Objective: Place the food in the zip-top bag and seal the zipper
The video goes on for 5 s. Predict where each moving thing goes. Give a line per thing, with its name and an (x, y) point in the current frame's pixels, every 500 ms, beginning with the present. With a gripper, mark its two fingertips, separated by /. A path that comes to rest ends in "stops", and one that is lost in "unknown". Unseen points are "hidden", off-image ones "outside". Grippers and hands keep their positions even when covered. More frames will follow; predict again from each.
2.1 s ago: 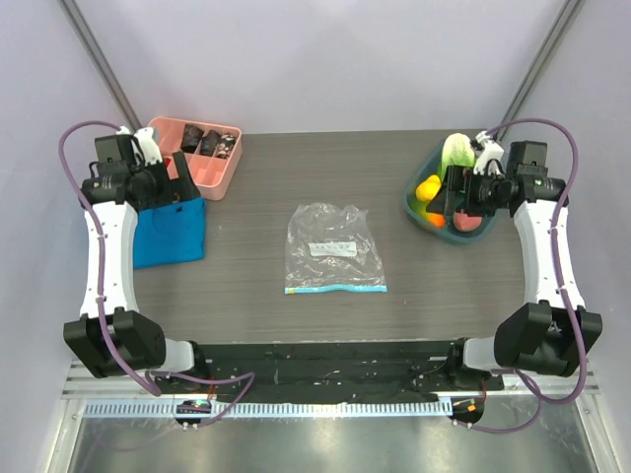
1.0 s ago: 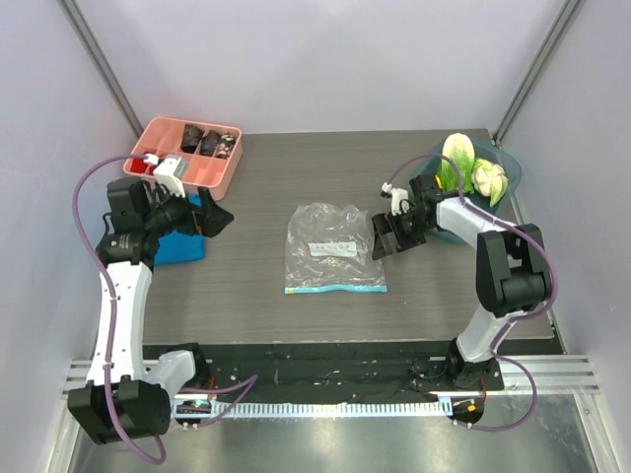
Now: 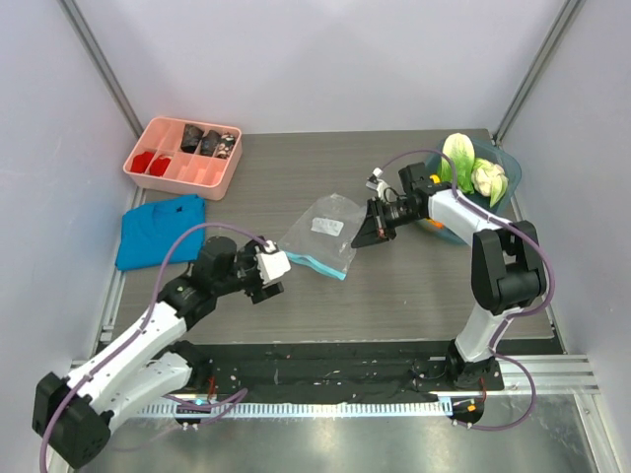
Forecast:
clear zip-top bag with blue zipper: (323, 235) (326, 241) (329, 244) (329, 224) (313, 208) (305, 199) (303, 197) (305, 198) (313, 195) (315, 272) (321, 287)
robot's left gripper: (269, 254)/(280, 282) (293, 253)/(299, 276) (307, 262)/(309, 272) (315, 244)/(316, 244) (302, 204)/(302, 204) (301, 196)/(301, 196) (302, 189)/(302, 189) (296, 191)/(296, 191) (243, 195)/(266, 188) (287, 206)/(300, 229) (315, 239)/(327, 258)
robot's right gripper: (353, 246)/(353, 246) (352, 251)/(352, 251) (352, 253)/(352, 253) (355, 215)/(366, 221) (361, 196)/(378, 197) (331, 207)/(354, 207) (320, 199)/(338, 204) (327, 216)/(330, 216) (337, 210)/(337, 209) (348, 231)/(348, 231) (342, 239)/(342, 239)

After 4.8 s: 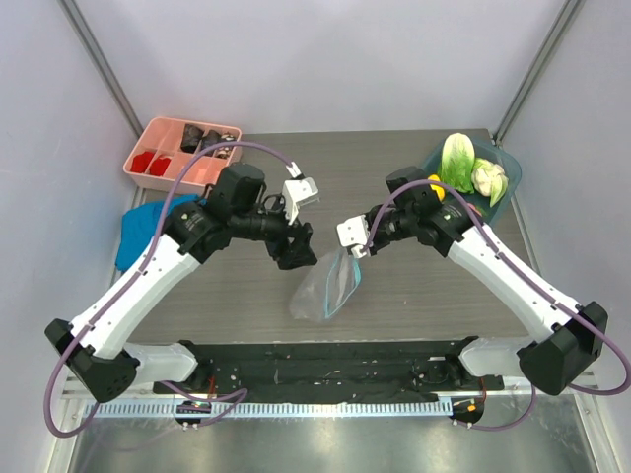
clear zip-top bag with blue zipper: (327, 286) (315, 288) (312, 286) (312, 287) (325, 255) (323, 261) (342, 243) (349, 238) (343, 243) (320, 234) (309, 235)
robot's left gripper: (306, 236)/(317, 259) (322, 251)/(336, 265) (330, 258)/(337, 263) (325, 260)/(325, 260) (324, 235)/(324, 235) (322, 232)/(326, 231) (298, 214)/(320, 214) (320, 211)/(342, 220) (334, 211)/(349, 220) (289, 200)/(290, 200) (277, 222)/(278, 222)
robot's right gripper: (345, 236)/(345, 236) (341, 240)/(341, 240) (340, 243)/(340, 242) (337, 247)/(335, 215) (334, 230)/(353, 208) (341, 235)/(341, 235) (365, 216)/(365, 216) (362, 217)/(362, 217) (357, 219)/(357, 219) (362, 221)/(362, 221) (344, 218)/(344, 218)

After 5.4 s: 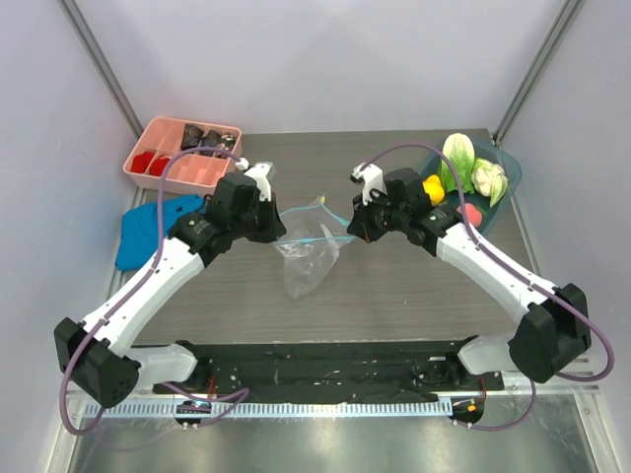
clear zip-top bag with blue zipper: (313, 244) (321, 243) (324, 242) (324, 241) (324, 241) (324, 239) (321, 230) (322, 221) (332, 209) (308, 214) (304, 226)
green lettuce head: (457, 164) (457, 164) (457, 164) (457, 164) (457, 164) (457, 150) (443, 139) (373, 225) (361, 246) (365, 229) (361, 237)
robot's left gripper: (284, 230)/(285, 230) (302, 232)/(303, 232) (307, 227)/(307, 227) (308, 228)/(308, 228) (308, 229)/(309, 229) (308, 229)/(308, 229) (304, 216)/(304, 216) (313, 214)/(313, 214) (322, 208)/(322, 208) (338, 226)/(339, 227) (341, 245)/(341, 246)
robot's right gripper: (351, 229)/(351, 229) (378, 197)/(404, 185) (453, 162)/(481, 168) (445, 175)/(472, 182) (440, 175)/(466, 181) (457, 171)/(459, 172) (458, 145)/(460, 143) (384, 236)/(385, 235) (373, 259)/(374, 259) (370, 239)/(371, 239) (368, 249)/(369, 247)

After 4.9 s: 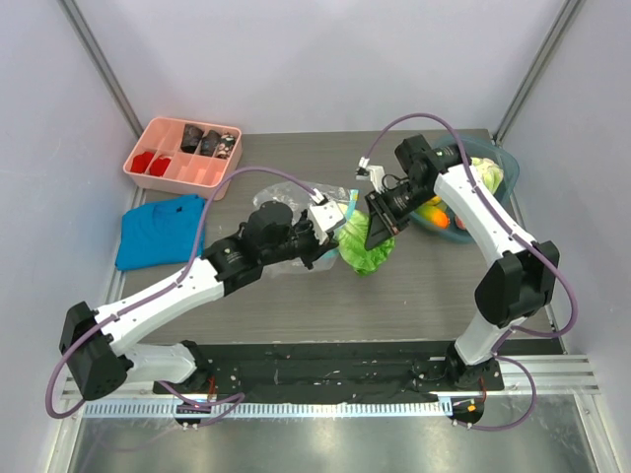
clear zip-top bag with blue zipper: (304, 226) (307, 226) (309, 206) (306, 184) (311, 181) (319, 178) (329, 174) (327, 177) (327, 188) (338, 223) (334, 258)
green lettuce head: (361, 237) (360, 237) (351, 208) (337, 192) (332, 184) (335, 178) (343, 174) (338, 175) (337, 183) (343, 216) (338, 252)
robot's left gripper: (339, 243)/(339, 243) (347, 250)/(347, 251) (345, 249)/(345, 249) (332, 237)/(332, 238) (338, 240)/(338, 241) (354, 238)/(354, 238) (345, 229)/(345, 229) (356, 229)/(356, 229) (360, 228)/(361, 228) (352, 229)/(352, 229) (342, 230)/(342, 230)
robot's right gripper: (367, 248)/(369, 247) (368, 245)/(369, 242) (359, 222)/(361, 222) (341, 203)/(342, 205) (333, 199)/(333, 201) (332, 202)/(333, 203) (335, 197)/(337, 196) (327, 189)/(328, 191) (325, 202)/(335, 203) (341, 234)/(360, 226) (343, 242)/(361, 230)

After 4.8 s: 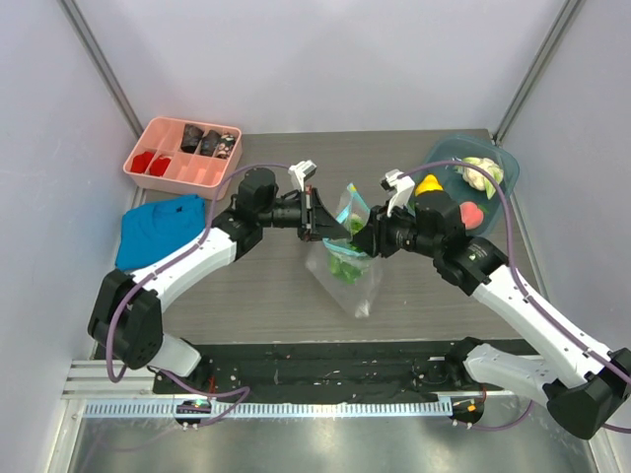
clear zip-top bag with blue zipper: (346, 256) (318, 260) (320, 270) (323, 274) (331, 260) (338, 235) (326, 242) (329, 239) (330, 240) stops
green lettuce head: (347, 249) (326, 257) (324, 265) (326, 269) (332, 257) (338, 239) (329, 253) (322, 250) stops
robot's left gripper: (349, 234)/(349, 234) (340, 232)/(340, 232) (338, 239)/(338, 239) (338, 237)/(339, 237) (328, 227)/(329, 227) (318, 230)/(318, 230) (311, 225)/(312, 225) (303, 220)/(314, 223) (316, 216)/(316, 216) (321, 220)/(321, 220) (324, 221)/(324, 221)
robot's right gripper: (350, 239)/(358, 235) (346, 247)/(367, 231) (370, 252)/(386, 253) (354, 261)/(369, 262) (357, 248)/(357, 248) (345, 223)/(345, 223) (347, 213)/(347, 212) (364, 221)/(364, 221) (368, 220)/(382, 218) (471, 169)/(502, 165) (472, 178)/(501, 163)

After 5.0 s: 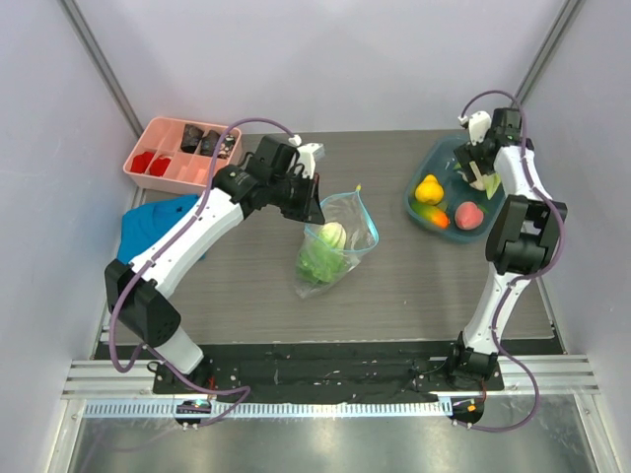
clear zip-top bag with blue zipper: (332, 243) (332, 243) (334, 245) (333, 245) (334, 246) (336, 248) (336, 255) (334, 259) (332, 259) (345, 258) (355, 258)
green lettuce head: (322, 254) (322, 254) (323, 255) (323, 255) (323, 257) (323, 260) (322, 266) (321, 271) (318, 271) (344, 275) (362, 277)
white cauliflower: (481, 174) (481, 173) (483, 145) (398, 170) (354, 216) (352, 233) (350, 240) stops
robot's left gripper: (324, 221)/(324, 221) (324, 221)/(325, 221) (325, 224)/(326, 224) (327, 224)/(327, 224) (328, 223)/(328, 223) (329, 225)/(330, 225) (334, 227)/(334, 227) (332, 229)/(332, 229) (330, 231)/(331, 231) (310, 230)/(319, 232) (304, 231)/(317, 235)
robot's right gripper: (472, 178)/(501, 163) (474, 182)/(493, 171) (483, 159)/(487, 157) (417, 153)/(423, 152) (354, 225)/(359, 226) (351, 237)/(359, 239) (338, 217)/(360, 226) (352, 209)/(375, 209) (372, 257)/(374, 257) (365, 236)/(365, 236) (366, 240)/(366, 240)

